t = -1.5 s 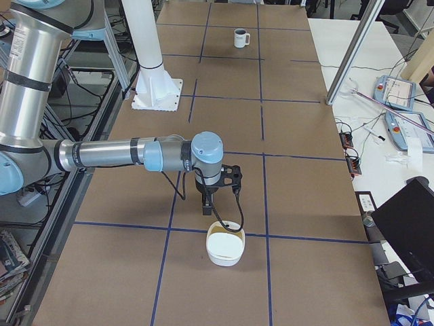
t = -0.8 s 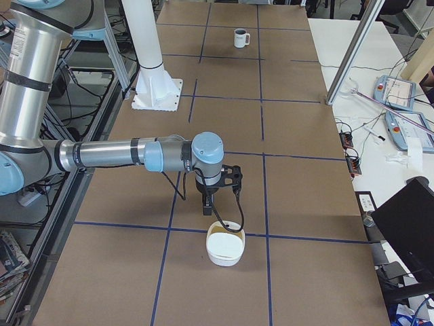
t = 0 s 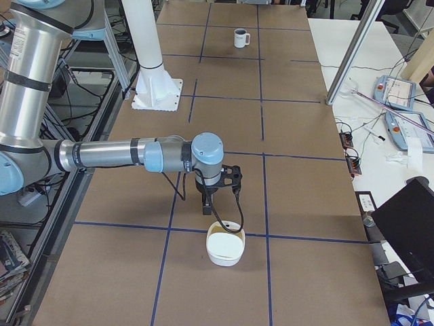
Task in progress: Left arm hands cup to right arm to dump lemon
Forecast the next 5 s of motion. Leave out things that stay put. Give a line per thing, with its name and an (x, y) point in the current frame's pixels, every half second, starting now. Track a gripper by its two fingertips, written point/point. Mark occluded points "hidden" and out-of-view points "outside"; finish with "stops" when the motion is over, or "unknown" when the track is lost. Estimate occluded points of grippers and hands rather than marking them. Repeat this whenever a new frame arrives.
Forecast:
white mug: (241, 38) (241, 38) (241, 38) (241, 38) (241, 38) (242, 43) (244, 53) (247, 64) (250, 74) (248, 81) (240, 86)
robot's left gripper: outside (241, 6)/(240, 11) (238, 20)/(237, 26) (237, 28)/(237, 34) (238, 34)/(238, 39) (237, 40)/(237, 40) (243, 48)/(243, 48) (242, 59)/(243, 60) (245, 70)/(245, 70) (238, 78)/(239, 79) (231, 82)/(231, 82)
robot's right gripper: (208, 188)/(207, 211) (211, 186)/(212, 208) (212, 185)/(213, 207) (212, 184)/(214, 206) (212, 183)/(213, 205) (215, 175)/(219, 197) (229, 151)/(234, 170) (240, 123)/(246, 140) (233, 104)/(241, 117) (220, 88)/(227, 99) (218, 84)/(225, 94)

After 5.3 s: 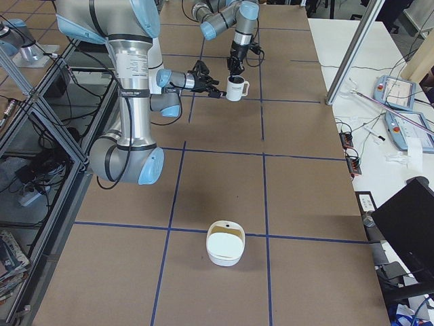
white mug: (236, 88) (234, 89) (233, 89) (232, 88) (229, 89) (226, 89) (225, 100) (226, 116) (224, 150) (222, 184) (226, 201)
lemon: hidden hidden hidden hidden hidden hidden hidden hidden hidden (220, 192) (223, 200)
robot's left gripper: (230, 82)/(231, 82) (229, 82)/(230, 82) (227, 82)/(228, 83) (225, 82)/(226, 83) (220, 83)/(220, 83) (217, 82)/(218, 83) (217, 69)/(224, 74) (225, 66)/(234, 72) stops
robot's right gripper: (220, 86)/(226, 96) (220, 88)/(227, 97) (221, 88)/(227, 97) (221, 88)/(228, 97) (222, 88)/(228, 98) (224, 91)/(229, 99) (224, 95)/(229, 103) (225, 114)/(228, 125) (227, 143)/(230, 159) (225, 179)/(228, 197) (227, 192)/(227, 214)

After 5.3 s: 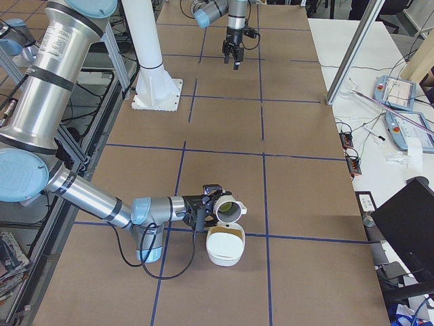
white mug: (229, 209) (230, 211) (231, 213) (231, 214) (237, 206) (246, 193) (256, 169) (267, 140) (266, 114) (253, 91) (245, 77)
robot's left gripper: (226, 66)/(235, 71) (226, 65)/(235, 71) (227, 65)/(235, 70) (227, 65)/(236, 70) (227, 65)/(236, 70) (228, 65)/(237, 70) (229, 65)/(238, 70) (240, 57)/(248, 61) (247, 53)/(255, 57) stops
robot's right gripper: (231, 194)/(229, 214) (241, 199)/(233, 212) (242, 206)/(232, 207) (241, 213)/(231, 204) (243, 211)/(234, 198) (262, 184)/(251, 174) (283, 141)/(269, 145) (279, 118)/(269, 133) (268, 106)/(266, 123) (253, 90)/(254, 101) (245, 78)/(246, 85)

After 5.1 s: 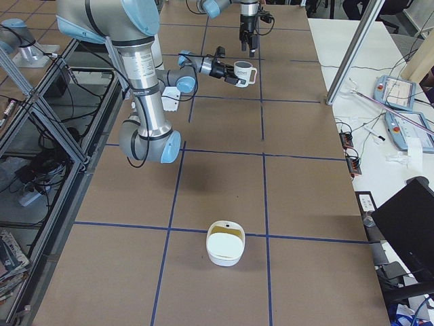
white mug: (243, 74) (241, 73) (239, 71) (238, 70) (237, 69) (239, 62) (240, 54) (239, 45) (237, 35) stops
robot's left gripper: (244, 53)/(251, 59) (233, 56)/(239, 61) (231, 57)/(237, 62) (232, 60)/(236, 64) (233, 62)/(233, 62) (233, 59)/(233, 59) (239, 47)/(239, 47) (233, 38)/(233, 39) (235, 30)/(235, 31) (237, 31)/(237, 31) (236, 27)/(236, 29)
robot's right gripper: (244, 77)/(245, 83) (244, 74)/(244, 81) (240, 73)/(241, 79) (239, 72)/(240, 79) (237, 71)/(239, 78) (232, 78)/(234, 85) (233, 87)/(234, 93) (240, 99)/(242, 108) (242, 110)/(244, 121) (241, 115)/(243, 128) (240, 123)/(240, 138)

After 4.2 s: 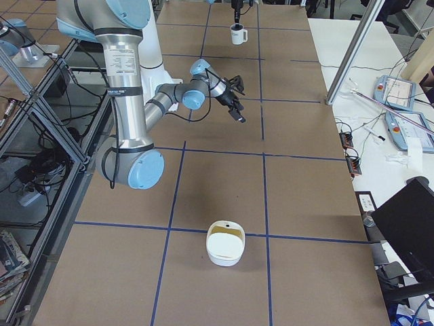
robot's left gripper: (237, 30)/(237, 30) (235, 31)/(235, 32) (238, 21)/(238, 25) (245, 3)/(244, 9) outside/(239, 2) outside/(235, 1) outside outside outside stops
robot's right gripper: (242, 112)/(244, 124) (241, 117)/(242, 131) (237, 128)/(237, 144) (215, 153)/(215, 172) (203, 173)/(201, 194) (202, 179)/(201, 201) (202, 179)/(202, 200) (203, 180)/(201, 202) (203, 182)/(202, 203) stops

